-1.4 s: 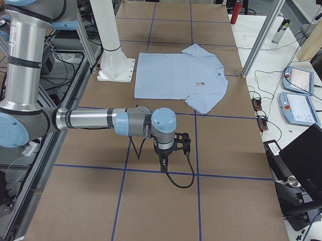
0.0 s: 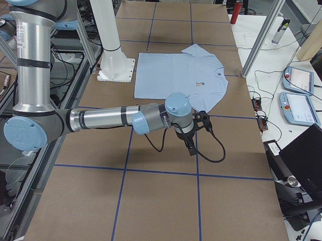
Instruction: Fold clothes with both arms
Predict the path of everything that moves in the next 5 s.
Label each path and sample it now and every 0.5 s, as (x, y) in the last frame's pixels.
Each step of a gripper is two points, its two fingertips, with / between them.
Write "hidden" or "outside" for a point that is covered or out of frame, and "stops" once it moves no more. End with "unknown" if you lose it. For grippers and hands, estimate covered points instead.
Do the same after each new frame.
robot's right gripper: (186, 136)/(192, 152) (197, 116)/(202, 132) (208, 99)/(210, 111) (208, 104)/(209, 112) (203, 110)/(204, 115) (203, 111)/(204, 115) (204, 112)/(204, 116) (206, 111)/(206, 111) (208, 96)/(208, 96) (203, 84)/(203, 84) (205, 82)/(205, 82)

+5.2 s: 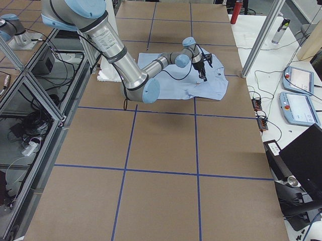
robot's left gripper: outside outside outside (199, 0)/(195, 4) (202, 17)/(200, 20) (200, 35)/(200, 38) (198, 41)/(197, 44) (196, 43)/(196, 46) (195, 44)/(195, 46) stops
robot's right gripper: (205, 81)/(205, 81) (204, 75)/(203, 79) (205, 73)/(206, 80) (212, 83)/(217, 93) (215, 103)/(221, 117) (213, 109)/(219, 124) stops

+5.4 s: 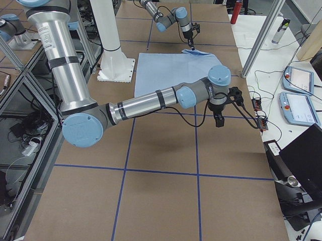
robot's left gripper: (193, 51)/(193, 51) (194, 58)/(194, 58) (195, 60)/(195, 60) (195, 57)/(195, 61) (189, 49)/(188, 54) (177, 45)/(176, 49) (165, 44)/(163, 47) (150, 47)/(150, 50) (143, 51)/(143, 53) (142, 52)/(142, 55) (141, 53)/(142, 55)
robot's right gripper: (212, 111)/(218, 125) (212, 111)/(217, 126) (212, 111)/(217, 126) (209, 106)/(214, 120) (193, 89)/(194, 101) (173, 86)/(171, 99) (160, 85)/(156, 96) (150, 83)/(145, 91) stops

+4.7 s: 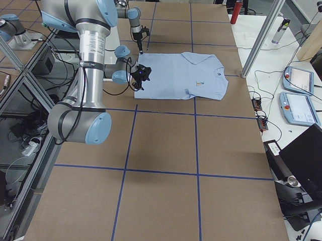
robot's right gripper: (149, 81)/(143, 90) (149, 81)/(143, 90) (149, 81)/(143, 90) (149, 81)/(143, 90) (149, 82)/(143, 90) (149, 82)/(143, 91) (147, 85)/(141, 95) (143, 89)/(137, 99) (137, 93)/(132, 100) (136, 96)/(133, 100) (135, 96)/(133, 100)

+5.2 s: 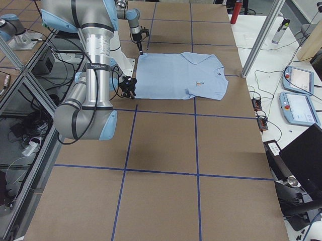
light blue t-shirt: (180, 76) (180, 76) (179, 75) (177, 72) (174, 69) (181, 72) (184, 73) (187, 75) stops
robot's left gripper: (142, 55)/(142, 55) (142, 55)/(142, 55) (142, 51)/(142, 51) (138, 37)/(138, 37) (141, 27)/(141, 27) (160, 25)/(160, 25) (175, 31)/(175, 31) (190, 41)/(190, 41) (199, 47)/(199, 47) stops
robot's right gripper: (135, 95)/(133, 99) (135, 97)/(135, 97) (136, 91)/(136, 91) (131, 72)/(131, 72) (137, 62)/(137, 62) (155, 60)/(155, 60) (178, 68)/(178, 68) (192, 76)/(192, 76) (199, 84)/(199, 84) (203, 88)/(203, 88) (206, 92)/(206, 92)

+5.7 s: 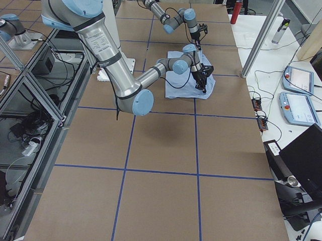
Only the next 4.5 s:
robot's left gripper: (200, 50)/(200, 50) (199, 51)/(199, 51) (199, 50)/(199, 52) (193, 41)/(191, 47) (178, 42)/(177, 47) (171, 50)/(170, 52) (169, 51)/(169, 54) (168, 52)/(168, 54) (168, 53)/(168, 53) (170, 51)/(170, 51)
robot's right gripper: (205, 93)/(205, 93) (204, 92)/(204, 92) (205, 90)/(203, 93) (206, 86)/(206, 94) stops

